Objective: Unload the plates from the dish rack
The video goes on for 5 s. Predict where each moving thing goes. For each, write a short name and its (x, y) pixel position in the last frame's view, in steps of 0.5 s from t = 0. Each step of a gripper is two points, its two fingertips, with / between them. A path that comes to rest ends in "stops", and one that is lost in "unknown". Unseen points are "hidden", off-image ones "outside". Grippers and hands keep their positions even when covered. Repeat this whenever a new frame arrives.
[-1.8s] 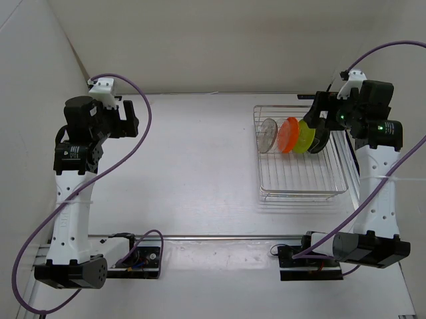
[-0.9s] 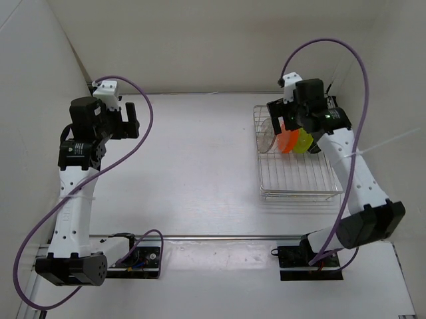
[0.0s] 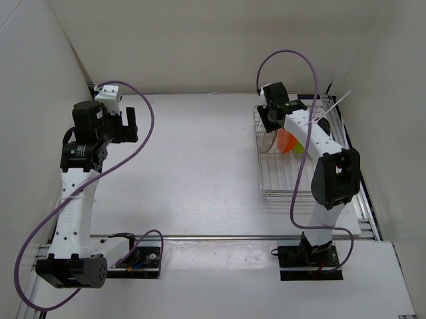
smoky translucent plate: (267, 136) (268, 136) (270, 133) (276, 122) (271, 120) (256, 127) (258, 122) (254, 128) (231, 138) (216, 144) (218, 145)
robot's left gripper: (111, 126)/(136, 127) (111, 127)/(137, 128) (111, 127)/(137, 128) (122, 118)/(146, 120) (191, 111)/(208, 119) (230, 104)/(245, 110) (238, 114)/(244, 116) (241, 115)/(242, 115) (212, 135)/(213, 135) (204, 144)/(204, 144) (205, 147)/(205, 147)
robot's right gripper: (271, 128)/(281, 124) (275, 128)/(277, 126) (280, 124)/(280, 124) (291, 111)/(291, 111) (291, 107)/(291, 107) (274, 114)/(274, 114) (276, 108)/(276, 108) (275, 109)/(279, 107) (275, 112)/(299, 106) (279, 118)/(304, 112) (280, 119)/(305, 113)

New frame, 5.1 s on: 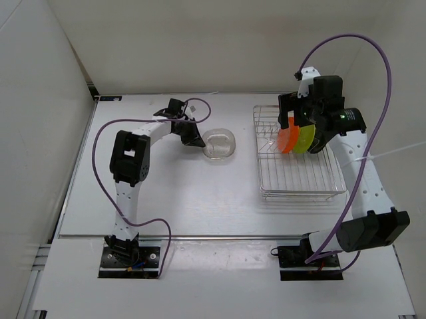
clear textured plate: (280, 135) (280, 135) (280, 135) (280, 135) (280, 135) (280, 135) (280, 135) (282, 132) (289, 114) (271, 118) (257, 120)
robot's left gripper: (205, 146)/(205, 146) (204, 148)/(205, 148) (199, 147)/(209, 142) (164, 122)/(181, 119) (152, 118)/(171, 118) (152, 121)/(172, 122) (151, 123)/(171, 123) (151, 123)/(170, 123) (166, 114)/(184, 117) (201, 104)/(217, 109) (224, 109)/(238, 113)
robot's right gripper: (280, 119)/(305, 113) (279, 120)/(304, 114) (280, 122)/(305, 116) (285, 128)/(304, 123) (286, 125)/(297, 121) (288, 127)/(293, 125) (290, 125)/(290, 125) (294, 119)/(294, 119) (310, 97)/(310, 97) (296, 100)/(296, 100) (274, 109)/(274, 109)

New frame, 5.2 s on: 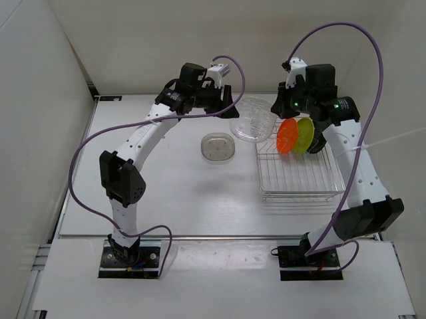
clear textured plate: (253, 120) (252, 120) (225, 128) (212, 135) (216, 140) (218, 142) (219, 143) (220, 145) stops
robot's left gripper: (230, 113)/(239, 115) (236, 111)/(237, 111) (212, 123)/(212, 123) (198, 131)/(198, 131) (200, 139)/(200, 139) (204, 140)/(204, 140) (207, 142)/(207, 142) (206, 142)/(206, 141) (204, 145)/(206, 145) (203, 146)/(207, 144) (203, 140)/(208, 138)
robot's right gripper: (272, 109)/(272, 109) (271, 110)/(271, 110) (263, 112)/(285, 106) (266, 112)/(290, 106) (266, 113)/(290, 107) stops

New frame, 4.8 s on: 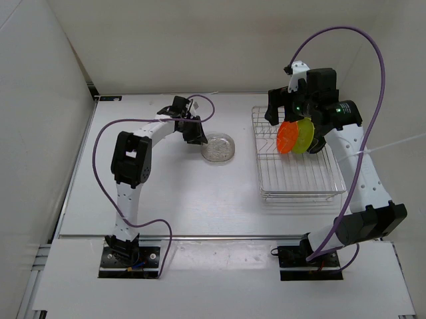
orange plate: (288, 136) (288, 136) (288, 136) (288, 136) (288, 136) (289, 135) (294, 124) (288, 103) (268, 113) (256, 119) (229, 123)
robot's left gripper: (203, 144)/(208, 142) (202, 137)/(209, 135) (182, 124)/(199, 121) (154, 101)/(176, 101) (140, 110)/(162, 110) (134, 113)/(156, 112) (138, 111)/(160, 110) (188, 108)/(204, 110) (235, 115)/(246, 119) (238, 116)/(239, 116) (211, 121)/(211, 121)
robot's right gripper: (266, 116)/(289, 109) (266, 116)/(289, 109) (277, 115)/(301, 110) (288, 122)/(303, 118) (295, 125)/(299, 123) (299, 125)/(299, 125) (307, 111)/(307, 111) (303, 95)/(303, 95) (274, 107)/(274, 107) (273, 108)/(273, 108) (263, 116)/(283, 109)

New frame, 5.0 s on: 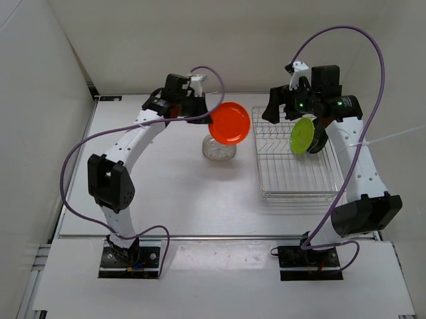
orange plate: (229, 123) (189, 132) (173, 143) (174, 148) stops
lime green plate: (302, 136) (302, 136) (302, 136) (302, 136) (302, 136) (302, 136) (302, 136) (303, 135) (308, 130) (310, 112) (273, 138)
robot's left gripper: (211, 121)/(211, 121) (153, 136)/(153, 136) (159, 144)/(159, 144) (159, 151)/(159, 151) (149, 151)/(160, 144) (127, 118)/(147, 116) (134, 126)/(156, 127) (135, 125)/(158, 127) (135, 125)/(158, 127) (162, 121)/(182, 128) (242, 127)/(254, 142)
robot's right gripper: (263, 116)/(283, 109) (269, 117)/(291, 111) (271, 118)/(293, 112) (273, 119)/(296, 113) (276, 120)/(300, 114) (295, 133)/(314, 126) (307, 134)/(320, 129) (313, 130)/(314, 129) (320, 124)/(320, 124) (337, 103)/(337, 103) (283, 133)/(283, 133)

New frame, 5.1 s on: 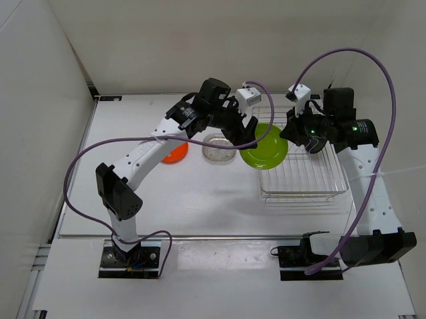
lime green plate: (264, 146) (260, 147) (246, 142) (172, 132) (172, 141) (169, 141) (169, 143) stops
robot's left gripper: (245, 130)/(256, 145) (248, 134)/(249, 136) (235, 133)/(235, 133) (153, 127)/(154, 127) (159, 140)/(159, 140) (154, 139)/(154, 139) (153, 142)/(155, 141) (151, 143)/(160, 141) (139, 134)/(157, 133) (138, 123)/(159, 127) (138, 130)/(159, 134)
robot's right gripper: (281, 134)/(281, 134) (279, 136)/(279, 136) (272, 140)/(290, 126) (276, 139)/(297, 127) (275, 141)/(295, 129) (273, 141)/(293, 129) (273, 142)/(293, 130) (273, 141)/(293, 129) (294, 132)/(319, 124) (321, 125)/(341, 121) (326, 130)/(336, 128)

